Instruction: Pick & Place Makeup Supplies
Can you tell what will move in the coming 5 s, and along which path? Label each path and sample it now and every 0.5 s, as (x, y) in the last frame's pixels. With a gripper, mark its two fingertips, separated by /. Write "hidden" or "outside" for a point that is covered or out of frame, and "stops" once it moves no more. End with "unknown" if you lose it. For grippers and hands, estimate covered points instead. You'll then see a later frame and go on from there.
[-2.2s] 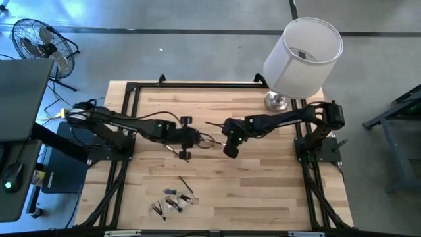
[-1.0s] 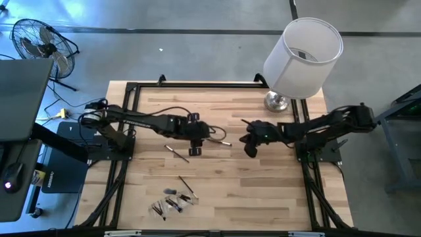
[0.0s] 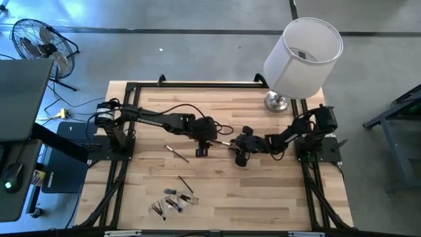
thin makeup brush with silver ferrule: (218, 142) (216, 143) (216, 143) (216, 144) (216, 145) (216, 145) (216, 145) (216, 145) (210, 144) (200, 151) (195, 174)
robot's left gripper: (212, 138)/(212, 145) (215, 137)/(215, 144) (215, 139)/(215, 146) (213, 141)/(213, 147) (213, 142)/(213, 149) (210, 145)/(210, 150) (209, 147)/(209, 148) (209, 148)/(209, 149) (207, 145)/(208, 146) (198, 153)/(198, 154) (185, 183)/(184, 184)
robot's right gripper: (230, 148)/(231, 142) (229, 147)/(230, 147) (226, 145)/(226, 145) (224, 146)/(224, 146) (219, 146)/(219, 146) (219, 146)/(219, 146) (218, 146)/(218, 146) (220, 147)/(220, 144) (236, 145)/(237, 141) (240, 153)/(241, 152) (236, 157)/(236, 157)

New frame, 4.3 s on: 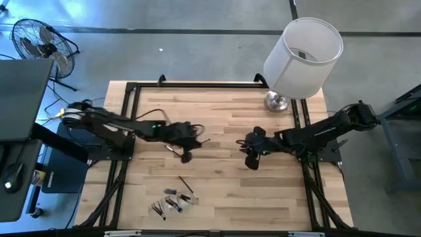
thin makeup brush with silver ferrule: (203, 142) (197, 165) (192, 188) (191, 195) (191, 198) (189, 199) (187, 199) stops
robot's left gripper: (202, 146)/(202, 147) (186, 174)/(185, 175) (189, 191)/(188, 192) (193, 202)/(192, 203) (192, 203)/(190, 205) (193, 201)/(190, 206) (195, 199)/(191, 204) (197, 195)/(194, 200) (193, 201)/(190, 205) (191, 203)/(191, 204) (192, 206)/(192, 206)
robot's right gripper: (240, 150)/(241, 148) (236, 154)/(236, 154) (238, 162)/(238, 162) (240, 169)/(240, 169) (240, 167)/(240, 167) (240, 165)/(240, 165) (240, 165)/(240, 165) (240, 168)/(240, 168) (239, 163)/(239, 163) stops

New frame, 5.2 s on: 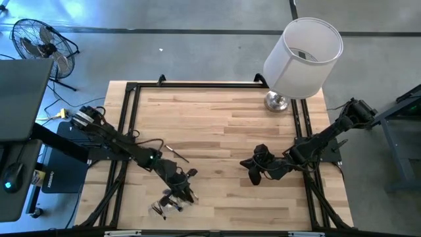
robot's left gripper: (193, 204)/(192, 204) (191, 178)/(190, 178) (178, 148)/(178, 149) (159, 144)/(159, 145) (159, 148)/(159, 148) (158, 147)/(158, 148) (158, 147)/(158, 147) (158, 146)/(159, 146) (162, 146)/(162, 147) stops
robot's right gripper: (240, 163)/(240, 163) (239, 162)/(239, 162) (230, 154)/(230, 154) (206, 152)/(206, 152) (192, 156)/(193, 154) (191, 162)/(192, 157) (185, 161)/(187, 157) (199, 162)/(199, 161) (209, 161)/(209, 160) (191, 162)/(192, 158) (190, 160)/(190, 157)

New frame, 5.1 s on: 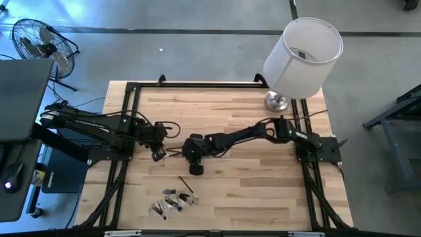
thin black makeup brush: (176, 154) (175, 155) (175, 156) (183, 152) (192, 149) (193, 149) (194, 149) (195, 149) (198, 149) (199, 149) (202, 148)
robot's left gripper: (163, 146)/(163, 146) (165, 143)/(165, 143) (165, 143)/(165, 143) (171, 141)/(171, 141) (172, 143)/(176, 147) (178, 144)/(179, 150) (180, 145)/(180, 150) (179, 149)/(179, 150) (182, 149)/(182, 149) (183, 148)/(183, 148) (187, 149)/(187, 149)
robot's right gripper: (190, 160)/(190, 158) (185, 156)/(184, 152) (191, 154)/(190, 150) (202, 149)/(202, 149) (212, 147)/(212, 147) (211, 150)/(211, 150) (211, 152)/(211, 152) (211, 146)/(211, 144) (213, 146)/(213, 140) (229, 136)/(230, 130) (230, 142)/(231, 138)

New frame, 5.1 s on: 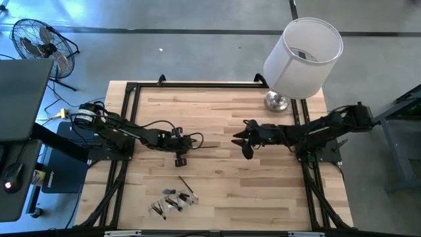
thin black makeup brush: (203, 147) (206, 146) (207, 146) (208, 147) (210, 147) (214, 146) (218, 143) (218, 133) (218, 122) (218, 110) (212, 107)
robot's left gripper: (189, 149)/(189, 149) (194, 148)/(194, 148) (194, 148)/(194, 148) (195, 149)/(195, 149) (196, 150)/(196, 150) (197, 149)/(197, 149) (197, 137)/(198, 142) (188, 115)/(191, 120) (204, 108)/(205, 114) (207, 104)/(207, 109) (214, 106)/(214, 112)
robot's right gripper: (231, 141)/(232, 137) (221, 146)/(221, 141) (216, 150)/(216, 142) (217, 151)/(217, 144) (217, 148)/(217, 146) (219, 147)/(219, 147) (225, 145)/(225, 145) (232, 138)/(232, 138) (224, 120)/(224, 120) (223, 119)/(223, 118) (213, 118)/(213, 117)

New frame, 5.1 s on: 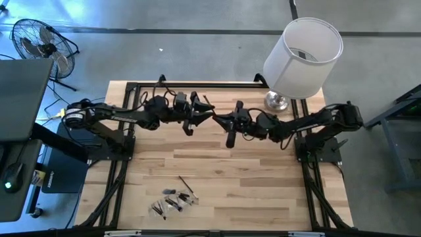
thin black makeup brush: (210, 107) (210, 107) (210, 108) (210, 109) (210, 110) (213, 122) (213, 123) (213, 123) (213, 122) (215, 130) (212, 157)
robot's left gripper: (215, 107)/(214, 112) (215, 108)/(214, 114) (216, 110)/(215, 116) (215, 106)/(214, 111) (216, 110)/(215, 111) (217, 121)/(217, 121) (217, 123)/(217, 123) (217, 121)/(217, 122) (217, 120)/(217, 124) (206, 114)/(207, 120) (184, 129)/(184, 129)
robot's right gripper: (213, 117)/(213, 117) (213, 117)/(213, 116) (213, 118)/(213, 117) (213, 118)/(213, 118) (212, 120)/(213, 119) (212, 129)/(213, 125) (208, 126)/(209, 122) (209, 124)/(210, 121) (209, 126)/(209, 126) (211, 135)/(211, 134) (209, 157)/(209, 157)

